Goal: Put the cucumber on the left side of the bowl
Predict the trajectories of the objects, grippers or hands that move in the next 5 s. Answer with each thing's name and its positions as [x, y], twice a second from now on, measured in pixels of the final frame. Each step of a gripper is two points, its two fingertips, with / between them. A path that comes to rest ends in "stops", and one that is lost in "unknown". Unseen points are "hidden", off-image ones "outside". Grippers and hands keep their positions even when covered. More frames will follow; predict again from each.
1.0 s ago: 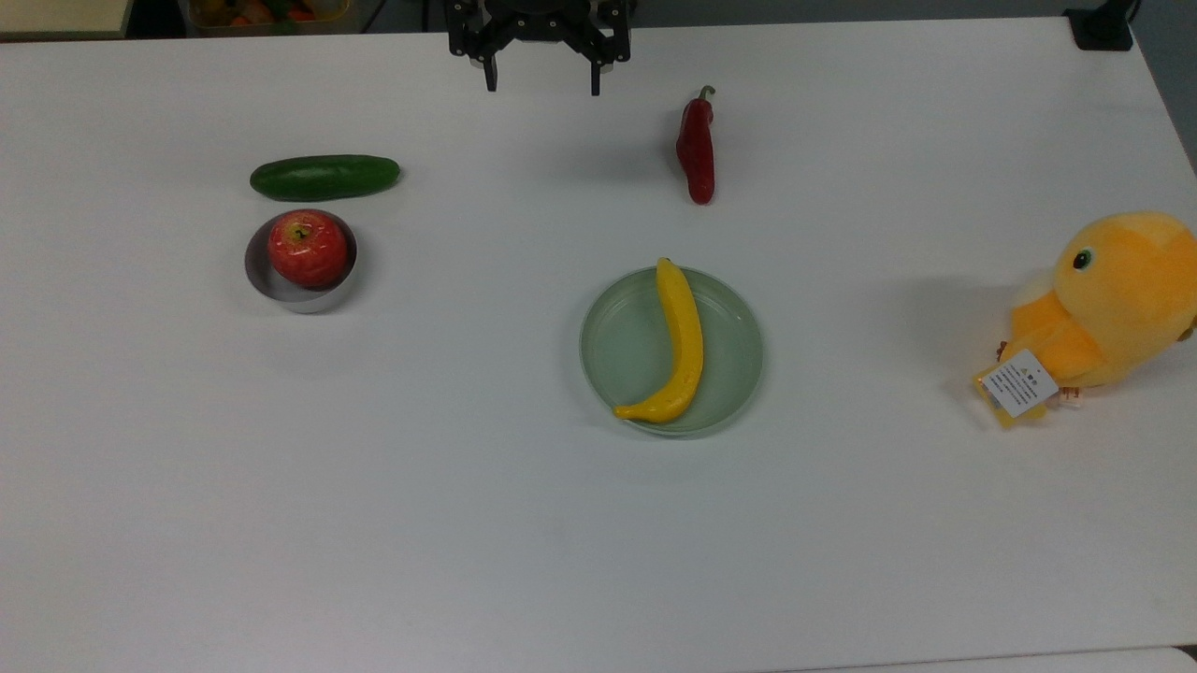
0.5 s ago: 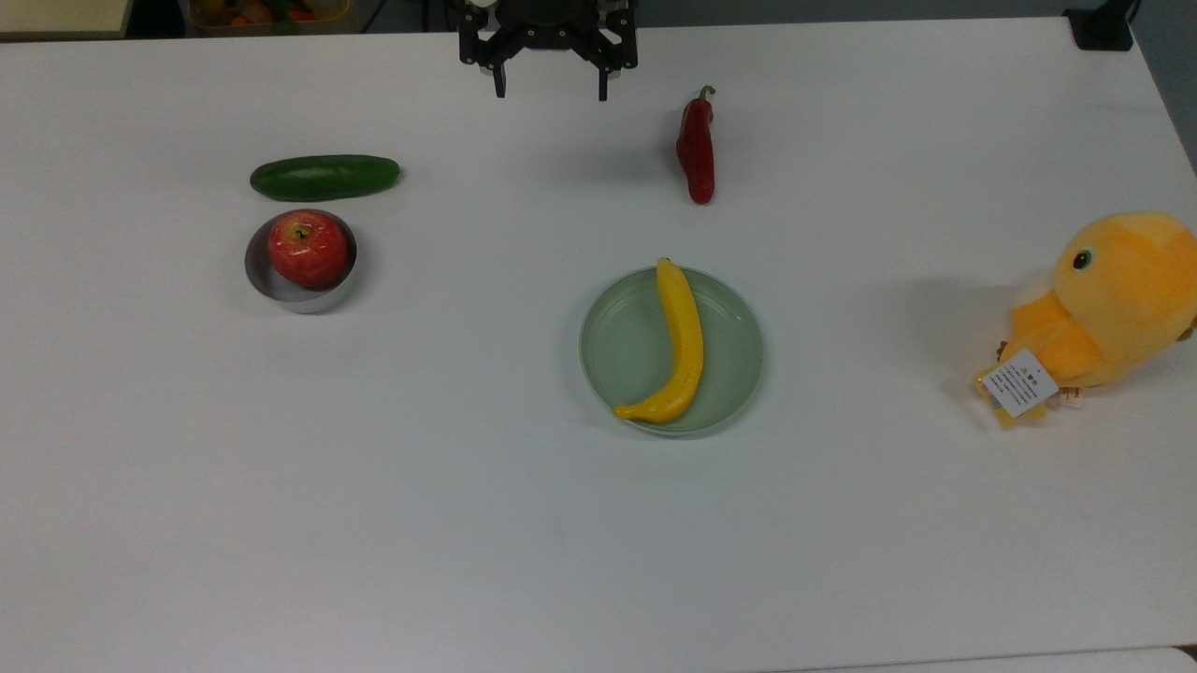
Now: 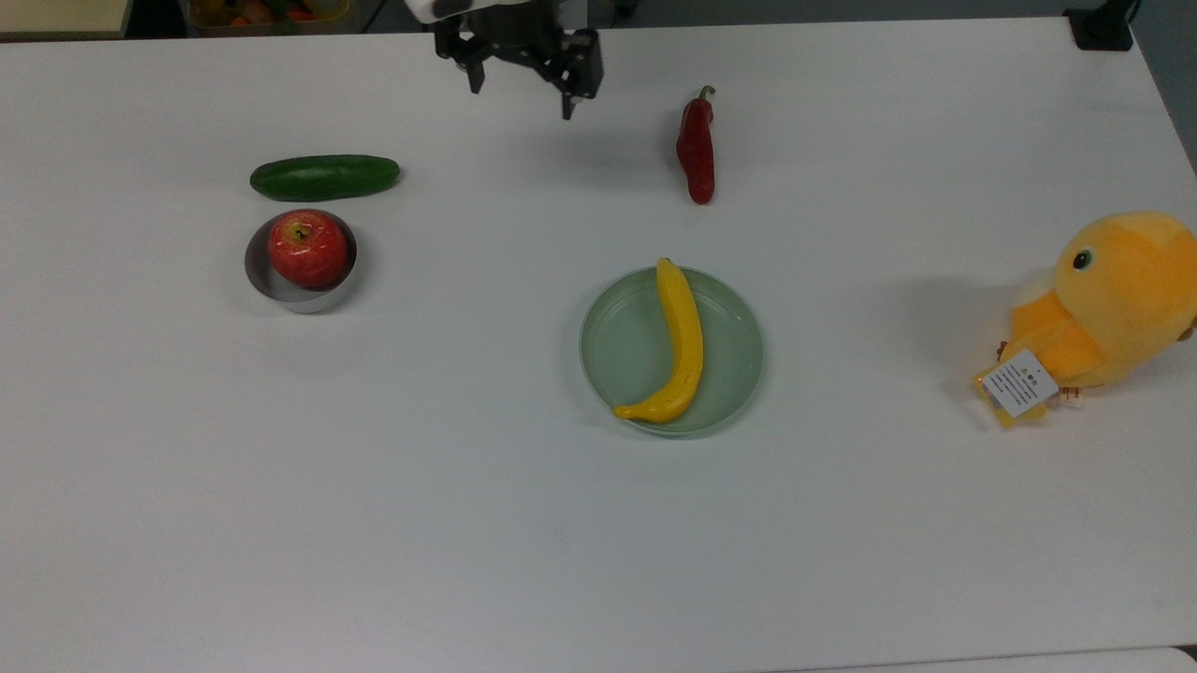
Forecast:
green cucumber: [325, 178] [325, 178] [325, 178] [325, 178] [325, 178] [325, 177] [322, 175] [307, 154] [281, 106] [286, 103] [364, 178]
gripper: [481, 86]/[564, 108] [414, 87]/[482, 126] [372, 104]/[421, 155] [281, 96]/[316, 151] [287, 122]/[323, 177] [298, 137]/[336, 192] [315, 156]/[343, 193] [316, 163]/[341, 188] [273, 94]/[302, 115] [284, 97]/[321, 107] [349, 174]/[391, 173]

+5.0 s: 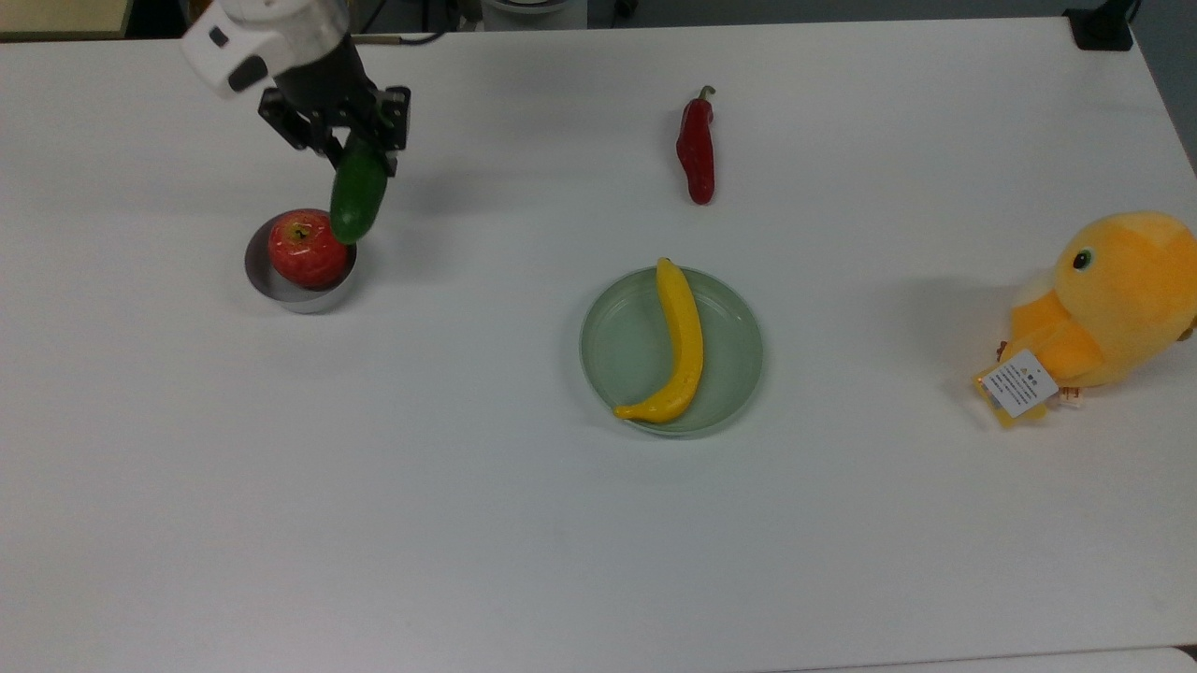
green cucumber: [363, 176] [387, 222] [409, 251] stops
gripper: [347, 170]/[389, 170] [381, 239]/[422, 238] [386, 247]/[432, 243] [367, 246]/[447, 241] [400, 252]/[480, 251] [417, 206]/[503, 213] [439, 110]/[530, 117] [454, 103]/[547, 108] [459, 108]/[552, 113] [469, 114]/[560, 118] [474, 115]/[566, 118]

